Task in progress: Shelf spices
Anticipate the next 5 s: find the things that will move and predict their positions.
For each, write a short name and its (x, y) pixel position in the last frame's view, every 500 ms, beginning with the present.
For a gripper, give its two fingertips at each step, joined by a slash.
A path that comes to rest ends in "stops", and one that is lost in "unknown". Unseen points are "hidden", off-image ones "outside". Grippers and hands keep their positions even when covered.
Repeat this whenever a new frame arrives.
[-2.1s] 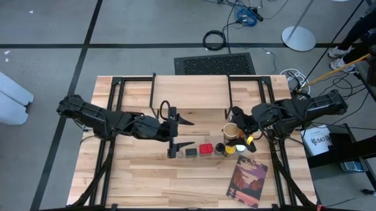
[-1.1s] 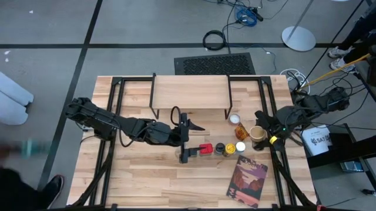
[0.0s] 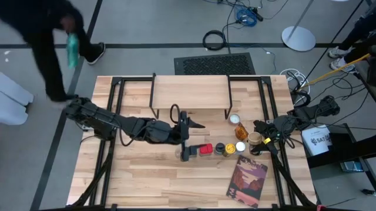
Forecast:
paper cup: (254, 142) (253, 142) (252, 144) (251, 147) (245, 146) (233, 157) (221, 169) (212, 177) (208, 179) stops
robot's left gripper: (206, 127)/(207, 145) (205, 128)/(206, 145) (204, 129)/(205, 147) (204, 129)/(205, 147) (211, 127)/(214, 144) (206, 128)/(208, 145) (197, 145)/(198, 163) (192, 163)/(190, 180) (193, 166)/(191, 184) (193, 167)/(191, 184) (192, 151)/(191, 168)
robot's right gripper: (251, 151)/(247, 142) (250, 150)/(246, 141) (247, 151)/(245, 143) (249, 155)/(243, 147) (243, 154)/(235, 144) (230, 166)/(223, 155) (217, 181)/(211, 169) (207, 185)/(203, 174) (204, 188)/(200, 176) (206, 187)/(201, 172) (215, 157)/(216, 140)

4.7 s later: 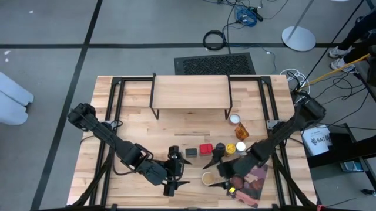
robot's left gripper: (191, 164)/(190, 182) (191, 149)/(189, 166) (192, 155)/(186, 170) (183, 141)/(181, 155) (179, 145)/(179, 159) (181, 148)/(181, 162) (180, 147)/(180, 161) stops
robot's right gripper: (208, 186)/(203, 170) (228, 135)/(234, 122) (242, 130)/(251, 120) (239, 131)/(247, 120) (237, 127)/(244, 115) stops

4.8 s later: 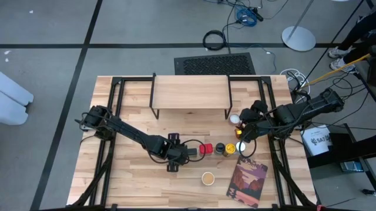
robot's left gripper: (180, 147)/(180, 158) (180, 149)/(180, 157) (180, 150)/(179, 157) (178, 146)/(177, 154) (177, 127)/(176, 136) (171, 103)/(169, 111) (169, 94)/(167, 102) (167, 89)/(165, 97) (166, 93)/(163, 100) stops
robot's right gripper: (237, 126)/(243, 113) (237, 126)/(243, 113) (237, 126)/(243, 113) (237, 126)/(243, 113) (236, 126)/(242, 113) (235, 126)/(241, 114) (233, 125)/(240, 112) (230, 122)/(236, 109) (226, 117)/(232, 104) (222, 112)/(228, 99) (221, 108)/(228, 95)

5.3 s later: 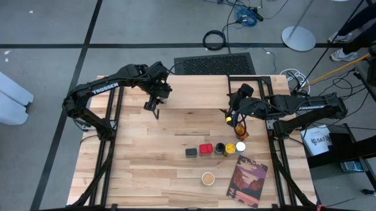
robot's left gripper: (166, 96)/(163, 103) (166, 96)/(164, 103) (166, 94)/(163, 102) (166, 93)/(164, 102) (167, 93)/(165, 102) (170, 86)/(169, 96) (172, 109)/(171, 119) (185, 127)/(183, 137) (185, 135)/(186, 144) (182, 126)/(183, 136) (177, 120)/(180, 130)
robot's right gripper: (220, 109)/(227, 95) (220, 109)/(227, 95) (221, 109)/(227, 95) (221, 109)/(227, 95) (219, 114)/(223, 100) (222, 111)/(224, 96) (235, 128)/(236, 113) (233, 143)/(233, 129) (220, 146)/(219, 131) (214, 151)/(212, 136) (210, 151)/(209, 136)

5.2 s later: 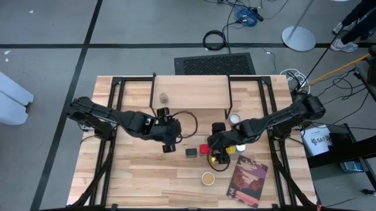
robot's left gripper: (177, 124)/(179, 134) (167, 120)/(169, 132) (173, 129)/(173, 139) (172, 126)/(173, 135) (176, 132)/(177, 141) (180, 134)/(180, 142) (175, 132)/(175, 140) (169, 133)/(169, 142) (170, 135)/(170, 143) (181, 142)/(181, 154) (186, 146)/(187, 158)
robot's right gripper: (211, 154)/(209, 140) (212, 155)/(210, 141) (218, 150)/(218, 136) (221, 151)/(221, 137) (231, 155)/(232, 141) (230, 155)/(231, 140) (227, 156)/(228, 141) stops

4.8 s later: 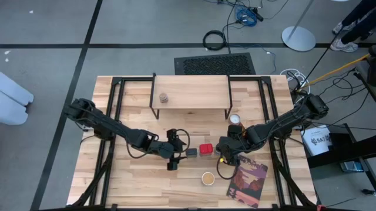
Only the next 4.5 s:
rectangular spice tin with black lid: (191, 153) (191, 153) (191, 151) (191, 150) (189, 148) (186, 142) (186, 135) (187, 132) stops
robot's left gripper: (186, 144)/(187, 157) (186, 145)/(187, 157) (189, 145)/(190, 156) (190, 146)/(190, 152) (189, 146)/(189, 152) (183, 138)/(183, 145) (183, 130)/(184, 137) stops
robot's right gripper: (225, 155)/(226, 141) (225, 155)/(226, 141) (226, 154)/(227, 140) (221, 155)/(221, 140) (207, 153)/(206, 137) (197, 146)/(195, 130) (192, 141)/(191, 126) (189, 141)/(188, 126) (187, 137)/(186, 125) (187, 134)/(187, 128)

